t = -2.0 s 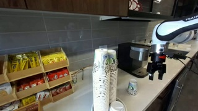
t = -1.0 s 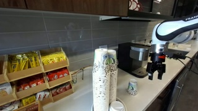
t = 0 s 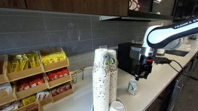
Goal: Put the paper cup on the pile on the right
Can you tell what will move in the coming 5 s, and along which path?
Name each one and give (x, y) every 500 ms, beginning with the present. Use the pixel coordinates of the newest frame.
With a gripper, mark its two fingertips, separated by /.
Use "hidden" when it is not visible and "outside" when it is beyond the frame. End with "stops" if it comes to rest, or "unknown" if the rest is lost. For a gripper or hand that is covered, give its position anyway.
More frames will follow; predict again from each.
patterned paper cup: (132, 88) (132, 88) (132, 88) (132, 88) (132, 88) (132, 88) (132, 88) (132, 88) (132, 88) (132, 83) (132, 76)
gripper: (145, 79)/(137, 80) (141, 76)/(133, 77) (139, 74)/(132, 77) (139, 74)/(132, 77) (139, 74)/(132, 78) (139, 76)/(132, 80) (137, 78)/(131, 83) (138, 79)/(132, 83) (137, 81)/(133, 84) (137, 81)/(133, 84) (135, 71)/(132, 74)

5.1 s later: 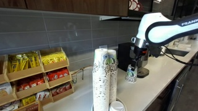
patterned paper cup: (131, 74) (132, 68) (127, 55) (127, 40) (124, 34) (120, 36) (116, 37) (115, 37) (115, 38) (115, 40) (114, 40)
gripper: (136, 67)/(133, 70) (137, 61)/(135, 65) (133, 47)/(132, 51) (134, 30)/(134, 33) (132, 23)/(135, 25) (125, 25)/(129, 28) (122, 26)/(126, 28) (120, 25)/(124, 28) (120, 27)/(123, 30) (119, 28)/(123, 32) (119, 28)/(122, 31)

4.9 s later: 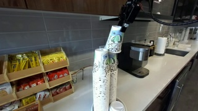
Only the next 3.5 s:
patterned paper cup: (115, 39) (113, 40) (111, 40) (111, 52) (111, 56) stops
gripper: (119, 28)/(122, 31) (117, 29)/(120, 32) (116, 30)/(118, 33) (116, 29)/(119, 34) (115, 24)/(119, 29) (121, 17)/(120, 22) (131, 14)/(125, 18) (135, 15)/(129, 16)

